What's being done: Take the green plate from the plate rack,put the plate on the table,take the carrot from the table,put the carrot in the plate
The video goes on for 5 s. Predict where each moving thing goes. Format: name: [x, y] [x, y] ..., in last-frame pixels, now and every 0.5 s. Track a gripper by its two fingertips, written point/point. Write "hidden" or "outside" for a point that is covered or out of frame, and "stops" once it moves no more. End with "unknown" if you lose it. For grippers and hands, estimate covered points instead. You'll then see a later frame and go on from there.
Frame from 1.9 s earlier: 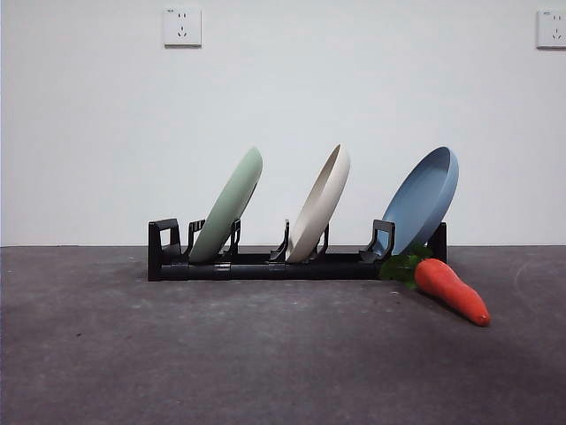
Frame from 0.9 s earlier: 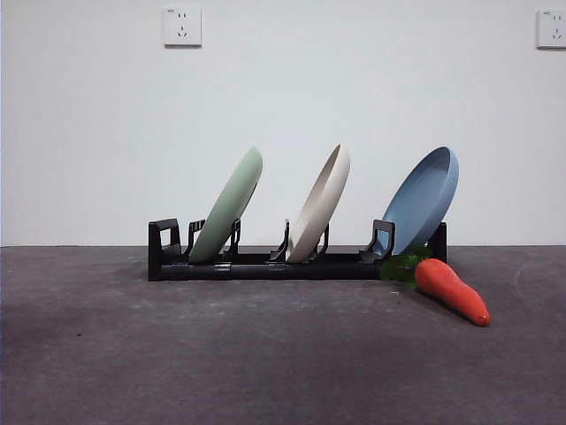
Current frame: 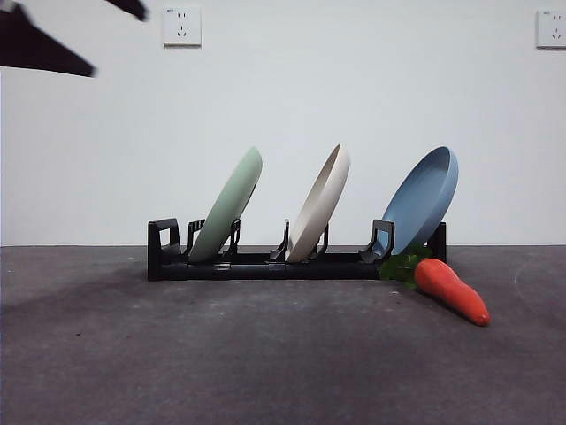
green plate: [225, 205] [225, 205] [225, 205] [225, 203] [219, 135] [246, 92] [279, 220] [276, 295] [273, 315] stops
left gripper: [95, 73]/[146, 18] [201, 132]/[251, 105] [230, 174]/[270, 164] [239, 175]/[257, 175] [234, 95]/[243, 98] [269, 53]/[277, 59] [297, 212]/[303, 223] [297, 313]/[302, 327] [294, 204]/[324, 210] [292, 49]/[350, 46] outside
right gripper: outside outside outside outside outside outside outside outside outside [449, 186]/[524, 215] [418, 270]/[480, 275]

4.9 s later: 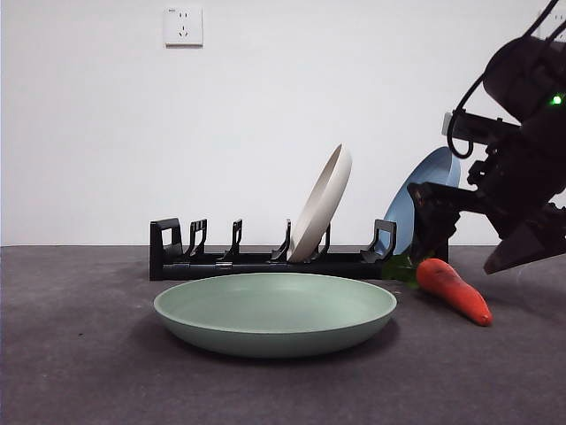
orange carrot with green leaves: [440, 285] [439, 284] [389, 216] [298, 270] [272, 295] stops
right gripper: [416, 263]/[486, 270] [424, 287]/[466, 287] [374, 222]/[411, 219] [285, 279]/[321, 275] [254, 291]/[314, 295] [330, 127]/[416, 177] [475, 32]/[540, 104] [533, 43]/[564, 96] [544, 61]/[564, 111] stops

